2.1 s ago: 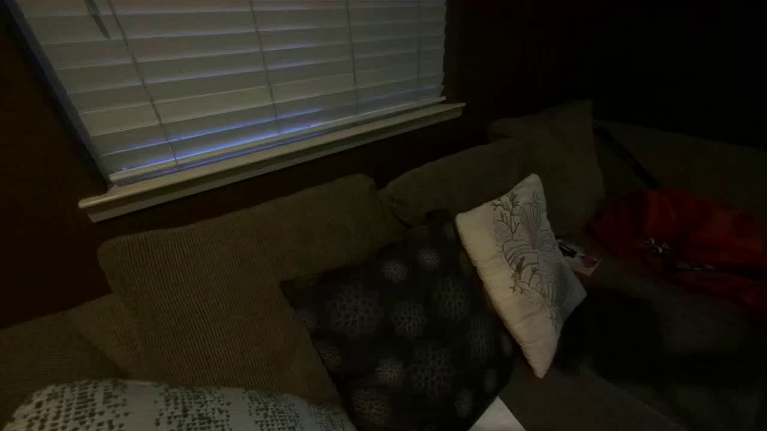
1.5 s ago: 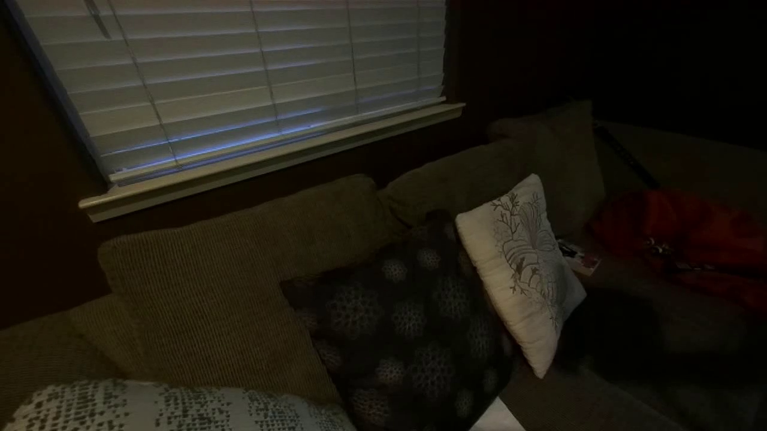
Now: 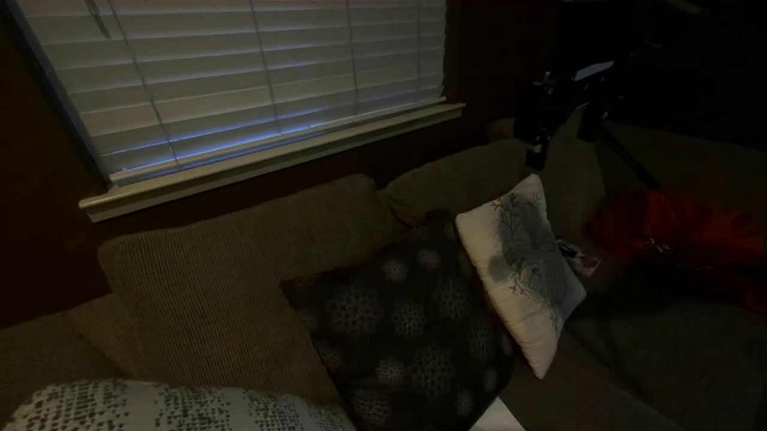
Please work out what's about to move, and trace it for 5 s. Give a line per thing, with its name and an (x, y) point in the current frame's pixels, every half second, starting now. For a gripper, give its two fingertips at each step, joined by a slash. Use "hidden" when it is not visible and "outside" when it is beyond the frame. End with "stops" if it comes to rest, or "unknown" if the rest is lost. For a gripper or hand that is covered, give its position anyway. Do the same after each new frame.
gripper: (581, 138)/(533, 164) (518, 164)/(473, 191) (509, 169)/(464, 196) (502, 172)/(454, 190) (474, 196)/(427, 206) (454, 211)/(410, 217) (432, 221)/(390, 227) (414, 241)/(374, 246) (411, 261)/(373, 267) (397, 267)/(378, 269) (376, 265)/(375, 265)

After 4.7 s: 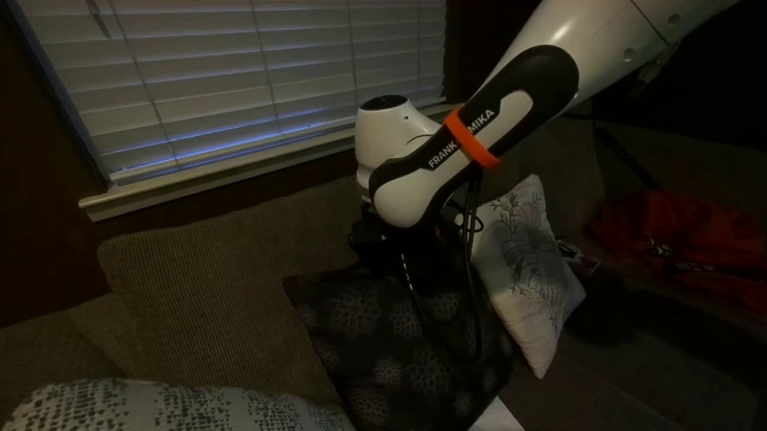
black floral pillow: (406, 335) (402, 338) (394, 341) (386, 343) (386, 340) (390, 334) (403, 330) (417, 321) (430, 313) (450, 312) (480, 313)
gripper: (387, 267)/(378, 268) (375, 263)/(373, 263) (369, 268)/(368, 268) (377, 263)/(375, 263) (386, 258)/(384, 257) (405, 241)/(403, 240) (422, 233)/(420, 232) (429, 219)/(427, 217) (448, 198)/(446, 197) (473, 200)/(471, 199) (506, 204)/(504, 203)

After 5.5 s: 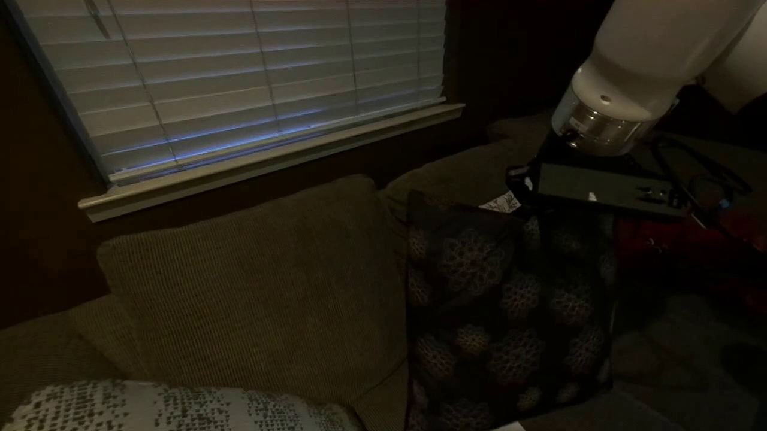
black floral pillow: (508, 314) (507, 320) (513, 327) (532, 337) (546, 330) (559, 323) (559, 310) (575, 296) (588, 296) (597, 294) (602, 290)
gripper: (529, 214)/(527, 214) (530, 217)/(528, 217) (551, 236)/(549, 236) (570, 235)/(567, 236) (583, 227)/(580, 228) (590, 207)/(588, 207) (598, 186)/(596, 187) (620, 179)/(618, 180) (636, 181)/(634, 182) (638, 174)/(636, 175) (645, 168)/(643, 169)

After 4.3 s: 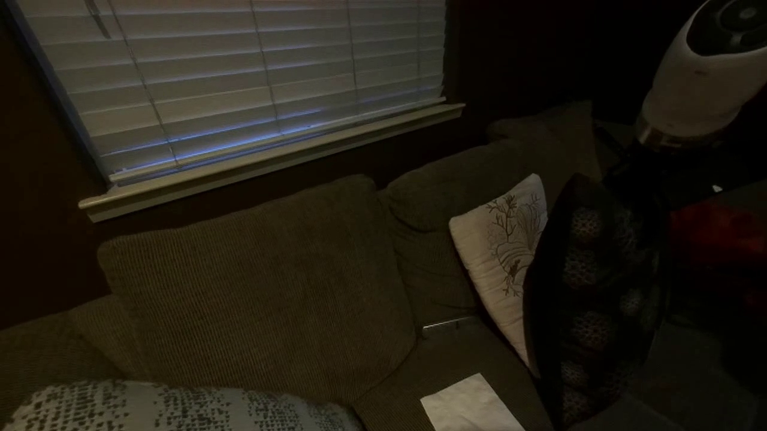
black floral pillow: (594, 296) (599, 292) (605, 288) (593, 297) (578, 307) stops
gripper: (638, 178)/(636, 179) (640, 169)/(638, 170) (645, 170)/(643, 171) (636, 181)/(633, 183) (624, 162)/(599, 177) (609, 157)/(567, 178) (604, 162)/(561, 179) (601, 167)/(556, 176) (583, 167)/(539, 170) (558, 172)/(518, 175) (537, 182)/(501, 185)

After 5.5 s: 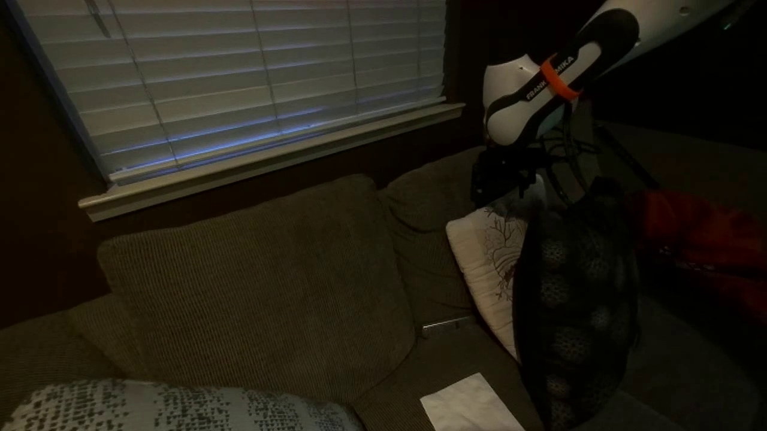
black floral pillow: (575, 305) (575, 305) (575, 306) (574, 306) (573, 306) (574, 307) (570, 308) (569, 309) (568, 310) (563, 311) (552, 310)
white embroidered pillow: (514, 266) (514, 267) (513, 268) (511, 269) (508, 269) (510, 267) (503, 275) (497, 282) (494, 284) (471, 288) (433, 293)
gripper: (521, 195)/(486, 198) (521, 204)/(488, 208) (511, 210)/(493, 212) (503, 212)/(502, 212) (496, 211)/(495, 212) (498, 207)/(497, 207) (492, 215)/(490, 215) (483, 226)/(482, 226) (485, 227)/(484, 226) (463, 226)/(462, 226) (433, 216)/(432, 216)

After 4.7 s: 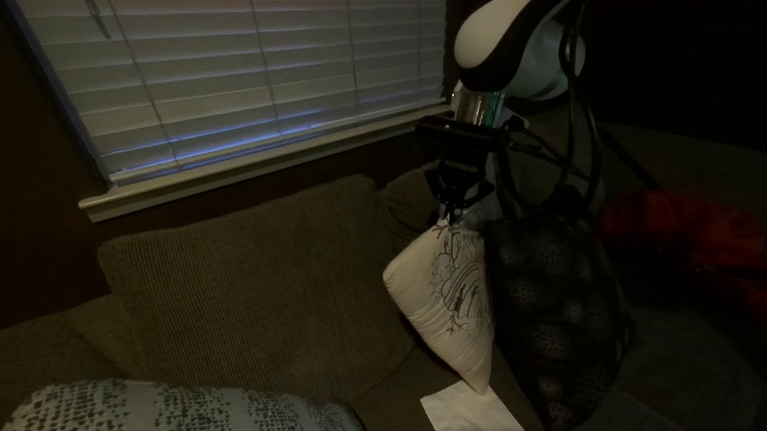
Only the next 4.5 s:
black floral pillow: (558, 312) (547, 308) (543, 307) (539, 306) stops
white embroidered pillow: (451, 291) (418, 294) (403, 308) (388, 321) (377, 322) (378, 321) (377, 320) (373, 319) (367, 317) (362, 315)
gripper: (450, 224)/(449, 223) (422, 213)/(420, 212) (416, 212)/(414, 211) (411, 228)/(409, 227) (393, 228)/(392, 227) (391, 231)/(390, 231) (389, 231)/(388, 231) (382, 228)/(381, 228) (376, 219)/(375, 219) (366, 220)/(365, 219)

